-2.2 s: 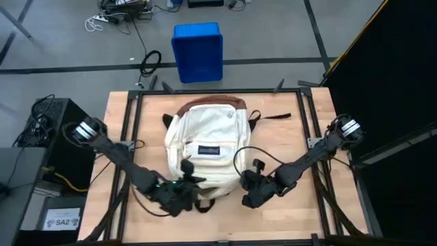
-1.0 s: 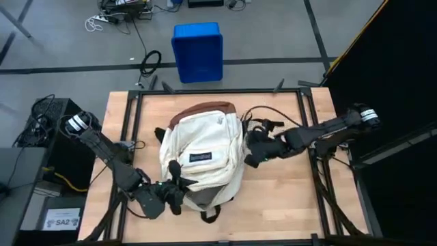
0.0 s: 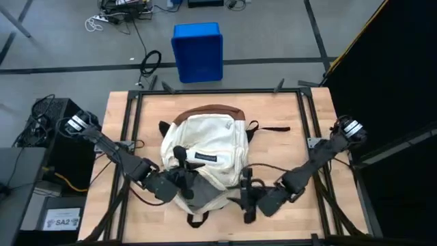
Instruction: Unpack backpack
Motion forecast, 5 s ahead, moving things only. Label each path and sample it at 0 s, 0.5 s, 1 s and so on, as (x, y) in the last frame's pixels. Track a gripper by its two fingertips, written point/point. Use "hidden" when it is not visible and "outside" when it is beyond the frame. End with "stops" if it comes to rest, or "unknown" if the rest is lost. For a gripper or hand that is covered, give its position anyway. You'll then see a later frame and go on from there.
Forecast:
cream backpack: (204, 156) (207, 154) (211, 156) (208, 155) (207, 156) (210, 165) (214, 166) (217, 165) (218, 162) stops
translucent pouch with orange zipper: hidden hidden (211, 138) (205, 143) (206, 144) (207, 149) (209, 151) (210, 150) stops
left gripper: (206, 164)/(205, 165) (210, 159)/(210, 161) (206, 136)/(206, 138) (190, 102)/(190, 104) (182, 101)/(183, 103) (189, 120)/(190, 122) (191, 124)/(192, 126) (192, 124)/(192, 126) (191, 122)/(191, 124) stops
right gripper: (227, 188)/(227, 198) (219, 189)/(219, 198) (231, 192)/(231, 195) (239, 192)/(240, 195) (240, 193)/(240, 196) (239, 197)/(240, 200) (225, 165)/(224, 175) (223, 156)/(224, 165) (224, 154)/(224, 162) (222, 156)/(223, 163) (227, 152)/(228, 161)

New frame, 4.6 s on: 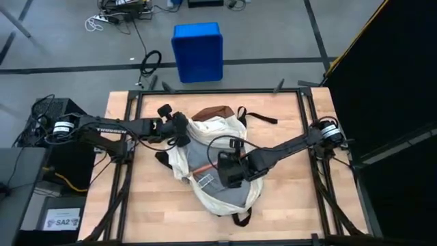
left gripper: (190, 120)/(190, 122) (191, 120)/(192, 122) (192, 120)/(192, 122) (192, 120)/(193, 122) (192, 119)/(193, 121) (192, 115)/(193, 117) (186, 107)/(189, 115) (191, 117)/(193, 130) (206, 145)/(204, 161) (217, 155)/(214, 168) (218, 148)/(215, 161)
right gripper: (221, 156)/(223, 164) (228, 151)/(229, 160) (226, 149)/(227, 156) (225, 147)/(226, 153) (225, 147)/(225, 153) (226, 151)/(227, 158) (220, 146)/(220, 157) (213, 128)/(211, 140) (214, 118)/(211, 129) (222, 130)/(220, 142) (229, 156)/(230, 169)

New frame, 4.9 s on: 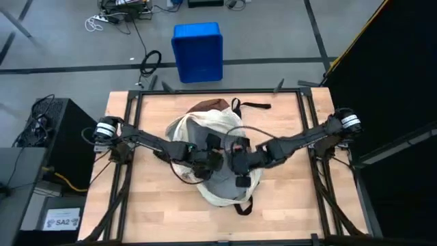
left gripper: (218, 150)/(215, 163) (217, 142)/(217, 153) (217, 138)/(218, 147) (216, 137)/(218, 144) (216, 136)/(218, 143) (214, 137)/(216, 144) (209, 143)/(212, 147) (206, 144)/(209, 147) stops
right gripper: (229, 152)/(229, 166) (230, 172)/(231, 181) (229, 183)/(230, 188) (227, 187)/(229, 191) (227, 186)/(229, 190) (228, 186)/(229, 190) (227, 184)/(229, 189) (223, 165)/(224, 176) (219, 147)/(219, 158) (217, 139)/(217, 149) (215, 141)/(215, 149)

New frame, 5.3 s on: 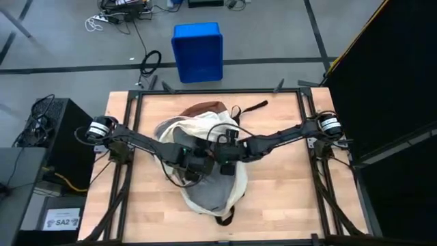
cream backpack: (204, 156) (204, 156) (203, 154) (202, 152) (202, 152) (201, 152) (201, 151) (199, 148) (198, 147) (195, 147) (194, 147)
translucent pouch with orange zipper: (201, 139) (201, 139) (201, 139) (200, 138) (200, 138) (199, 138) (199, 138) (197, 135) (195, 135) stops
left gripper: (202, 147)/(205, 150) (203, 147)/(206, 150) (205, 147)/(207, 150) (206, 147)/(209, 150) (205, 149)/(208, 153) (202, 152)/(206, 156) (199, 151)/(206, 158) (197, 151)/(206, 159) (196, 151)/(204, 158) (193, 145)/(200, 152) (190, 143)/(197, 150)
right gripper: (214, 146)/(214, 151) (214, 146)/(214, 151) (214, 148)/(214, 154) (214, 151)/(214, 158) (218, 152)/(219, 160) (225, 152)/(226, 161) (227, 152)/(228, 161) (226, 144)/(226, 153) (224, 144)/(224, 152) (222, 149)/(222, 156) (221, 150)/(221, 157)

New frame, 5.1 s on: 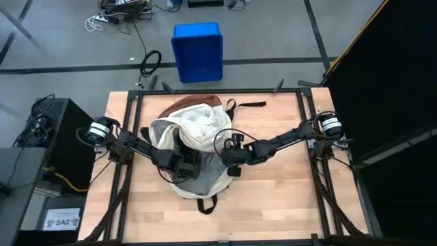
cream backpack: (193, 147) (194, 147) (191, 153) (186, 157) (188, 173) (188, 184) (182, 176) (181, 175) (185, 180) (191, 180) (194, 179)
translucent pouch with orange zipper: (193, 135) (194, 136) (193, 141) (189, 144) (190, 165) (189, 178) (184, 170) (181, 168) (184, 174) (189, 176) (197, 179)
left gripper: (189, 143)/(197, 150) (197, 154)/(201, 157) (193, 149)/(196, 152) (188, 146)/(190, 148) (192, 167)/(193, 171) (194, 177)/(195, 184) (189, 166)/(189, 173) (186, 158)/(188, 161) (192, 150)/(194, 159) (194, 147)/(196, 158) (187, 148)/(190, 157)
right gripper: (221, 150)/(221, 157) (212, 156)/(212, 160) (210, 152)/(210, 154) (210, 149)/(210, 152) (206, 168)/(206, 171) (204, 175)/(204, 178) (203, 159)/(203, 162) (202, 160)/(202, 163) (197, 171)/(198, 175) (197, 171)/(198, 176) (206, 163)/(207, 167)

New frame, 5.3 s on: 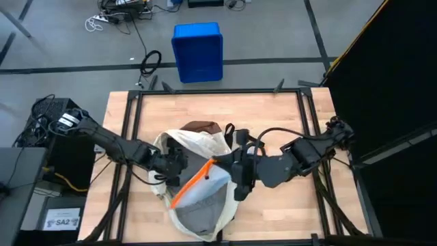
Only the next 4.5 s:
cream backpack: (197, 179) (197, 178) (198, 175) (195, 172) (191, 169) stops
translucent pouch with orange zipper: (201, 181) (214, 152) (229, 133) (236, 121) (244, 114) (251, 125) (258, 136) (261, 141) stops
left gripper: (183, 149)/(187, 156) (182, 150)/(186, 156) (181, 150)/(186, 157) (178, 152)/(182, 159) (175, 154)/(179, 162) (177, 157)/(182, 166) (180, 160)/(185, 170) (187, 178)/(185, 192) (172, 161)/(172, 171) (160, 137)/(167, 145)
right gripper: (212, 158)/(213, 161) (233, 122)/(233, 125) (246, 96)/(246, 100) (250, 87)/(251, 91) (250, 93)/(251, 96) (247, 119)/(249, 123) (244, 145)/(247, 149) (230, 148)/(233, 161) (211, 130)/(211, 141) (205, 122)/(204, 133)

